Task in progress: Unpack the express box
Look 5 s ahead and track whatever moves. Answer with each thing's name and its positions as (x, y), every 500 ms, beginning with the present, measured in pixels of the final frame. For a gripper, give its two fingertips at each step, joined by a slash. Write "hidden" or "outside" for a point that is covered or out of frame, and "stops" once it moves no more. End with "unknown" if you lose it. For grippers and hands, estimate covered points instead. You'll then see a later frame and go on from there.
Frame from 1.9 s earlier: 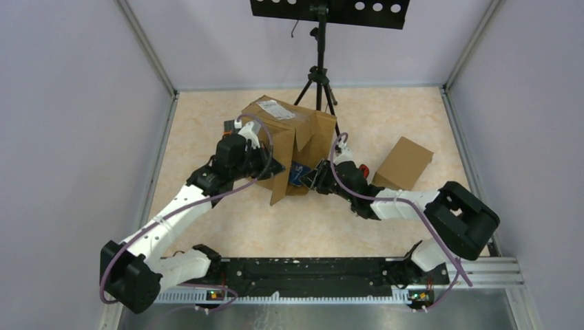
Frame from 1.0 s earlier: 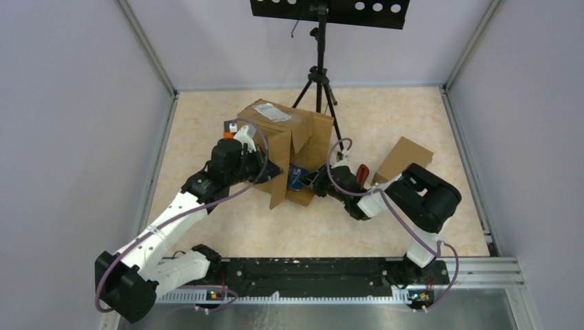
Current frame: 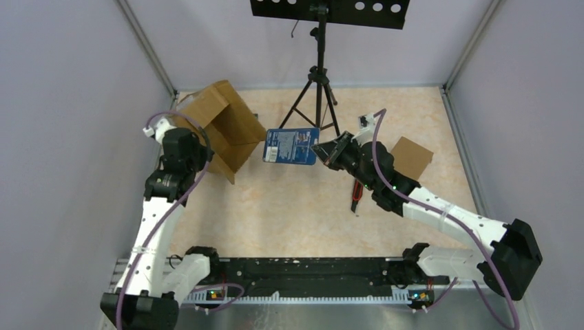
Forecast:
large open cardboard box: (217, 129) (203, 139) (195, 124) (171, 132) (165, 135) stops
flat blue package: (291, 146) (290, 163) (281, 166) (275, 167) (257, 164) (244, 168) stops
small taped cardboard box: (401, 170) (401, 170) (401, 170) (401, 170) (401, 170) (401, 170) (401, 170) (401, 170) (398, 173) (378, 189) (353, 199)
red utility knife: (360, 188) (360, 188) (360, 188) (360, 188) (360, 188) (360, 188) (360, 188) (360, 188) (356, 188) (341, 188) (335, 187)
robot's left gripper: (208, 148)/(208, 148) (187, 168)/(191, 162) (184, 149)/(185, 146) (179, 159)/(189, 139) (191, 134)/(213, 115) (237, 144)/(261, 138) (264, 156)/(284, 157) (271, 165)/(289, 167) (272, 167)/(290, 169) (274, 169)/(291, 171) (276, 175)/(293, 175)
robot's right gripper: (312, 146)/(312, 146) (308, 159)/(308, 159) (296, 161)/(296, 161) (293, 160)/(293, 160) (274, 156)/(274, 156) (269, 151)/(281, 154) (372, 135)/(387, 146) (423, 135)/(438, 148) (407, 139)/(422, 148) (389, 160)/(405, 171) (356, 171)/(374, 178)

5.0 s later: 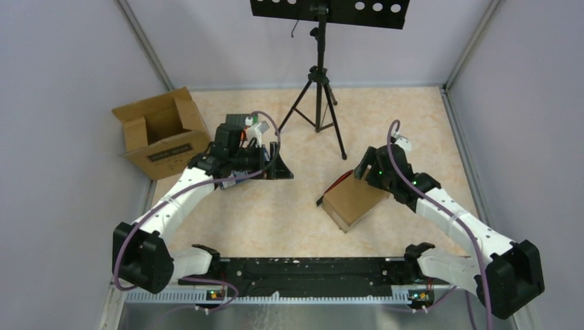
small taped cardboard box: (352, 199) (351, 200) (350, 201) (345, 207) (338, 215) (316, 216) (302, 208) (295, 202) (287, 203) stops
red utility knife: (335, 187) (334, 187) (333, 187) (331, 187) (328, 187) (318, 184) hidden hidden (317, 181) stops
robot's left gripper: (276, 175)/(293, 175) (278, 180)/(294, 179) (313, 182)/(328, 183) (330, 207)/(337, 208) (320, 215)/(327, 216) (296, 204)/(306, 205) (283, 196)/(285, 196) (270, 211)/(271, 211) (264, 205)/(267, 204) (253, 163)/(264, 160) (270, 161)/(278, 159)
robot's right gripper: (356, 171)/(374, 178) (359, 168)/(381, 177) (375, 182)/(395, 194) (369, 189)/(388, 199) (346, 198)/(365, 204) (320, 200)/(339, 203) (302, 191)/(322, 193) (302, 175)/(323, 177) (322, 179)/(340, 180) (315, 189)/(329, 188) (315, 224)/(315, 224)

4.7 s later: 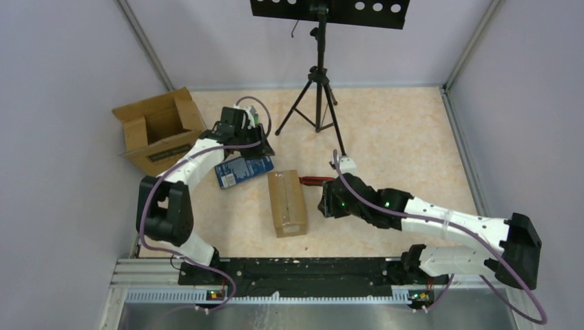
red utility knife: (317, 181) (317, 181) (317, 181) (317, 181) (317, 181) (317, 181) (317, 181) (320, 180) (324, 178) (327, 177) (329, 174)
robot's left gripper: (264, 155)/(274, 153) (274, 162)/(281, 161) (268, 170)/(275, 169) (255, 180)/(262, 179) (247, 194)/(256, 192) (242, 167)/(258, 163) (254, 149)/(272, 149) (258, 151)/(275, 151) (260, 151)/(277, 151) (264, 152)/(280, 150) (273, 154)/(287, 149)
robot's right gripper: (320, 206)/(327, 205) (303, 235)/(303, 235) (307, 222)/(307, 222) (312, 216)/(312, 216) (317, 202)/(317, 202) (329, 176)/(346, 175) (313, 172)/(329, 165) (320, 181)/(335, 174) (331, 185)/(338, 182) (331, 186)/(343, 182) (334, 182)/(337, 181)

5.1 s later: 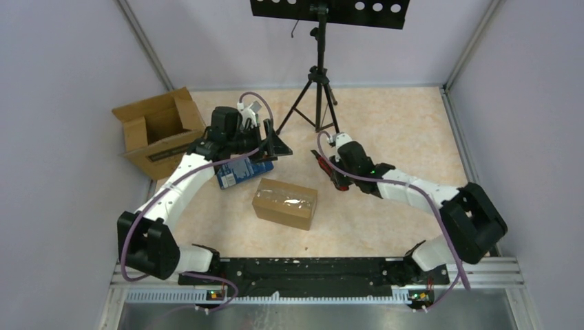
red utility knife: (329, 170) (318, 146) (313, 152) (310, 152) (305, 146) (301, 136) (297, 126) (296, 124) (296, 125) (299, 125) (313, 124)
robot's left gripper: (278, 156)/(292, 151) (299, 151)/(311, 146) (304, 144)/(312, 140) (309, 144)/(310, 143) (294, 128)/(294, 126) (291, 120)/(291, 118) (291, 119)/(291, 117) (289, 117)/(289, 115) (290, 117)/(289, 116) (288, 117)/(288, 116) (285, 140)/(290, 129)
robot's right gripper: (336, 176)/(339, 175) (327, 156)/(332, 153) (319, 161)/(324, 158) (318, 161)/(324, 158) (312, 141)/(328, 141) (319, 132)/(329, 136) (320, 129)/(329, 134) (321, 129)/(329, 134) (315, 130)/(322, 133) (310, 124)/(312, 125) (330, 123)/(332, 124)

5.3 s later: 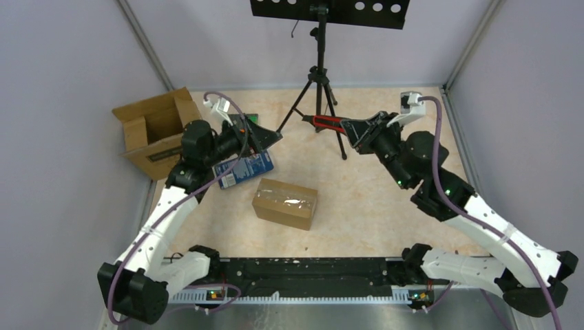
small taped cardboard box: (285, 203) (285, 203) (285, 203) (285, 203) (285, 203) (285, 203) (285, 203) (285, 203) (285, 203) (288, 205) (296, 209)
red utility knife: (328, 123) (319, 177) (316, 187) (315, 184) (317, 176) (323, 162) (326, 157) (329, 157) (338, 160) (342, 163) (341, 166)
robot's left gripper: (267, 138)/(281, 134) (294, 152)/(298, 169) (308, 176)/(302, 192) (308, 187)/(303, 195) (310, 185)/(309, 187) (317, 174)/(316, 175) (318, 170)/(318, 171) (319, 169)/(318, 171) (296, 152)/(303, 156) (249, 172)/(270, 168) (265, 184)/(277, 180)
robot's right gripper: (344, 120)/(347, 120) (325, 169)/(327, 167) (321, 178)/(323, 176) (322, 174)/(323, 172) (309, 171)/(320, 159) (310, 161)/(315, 157) (315, 150)/(320, 146) (312, 147)/(314, 146) (323, 148)/(326, 147) (332, 157)/(336, 156) (332, 161)/(335, 160)

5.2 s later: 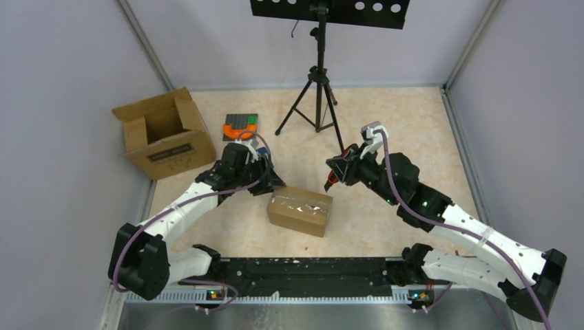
small taped cardboard box: (299, 211) (304, 212) (304, 212) (304, 212) (302, 212) (301, 208) (300, 205) (297, 199) (296, 198) (303, 201) (308, 202)
red utility knife: (340, 167) (321, 175) (309, 176) (301, 177) (293, 180) (291, 179) (291, 178) (293, 179) (294, 180) (297, 177) (299, 175)
robot's left gripper: (276, 188)/(285, 184) (273, 185)/(287, 180) (270, 203)/(281, 202) (271, 212)/(280, 209) (270, 210)/(277, 208) (270, 207)/(277, 205) (270, 205)/(277, 203) (266, 196)/(273, 194) (264, 182)/(274, 180) (279, 179)/(288, 178) (288, 182)/(296, 181)
robot's right gripper: (329, 159)/(332, 158) (306, 170)/(309, 168) (295, 171)/(297, 169) (288, 171)/(291, 168) (280, 177)/(282, 174) (278, 174)/(280, 171) (279, 173)/(281, 170) (281, 175)/(283, 172) (282, 175)/(284, 172) (283, 171)/(286, 168) (286, 167)/(289, 164)

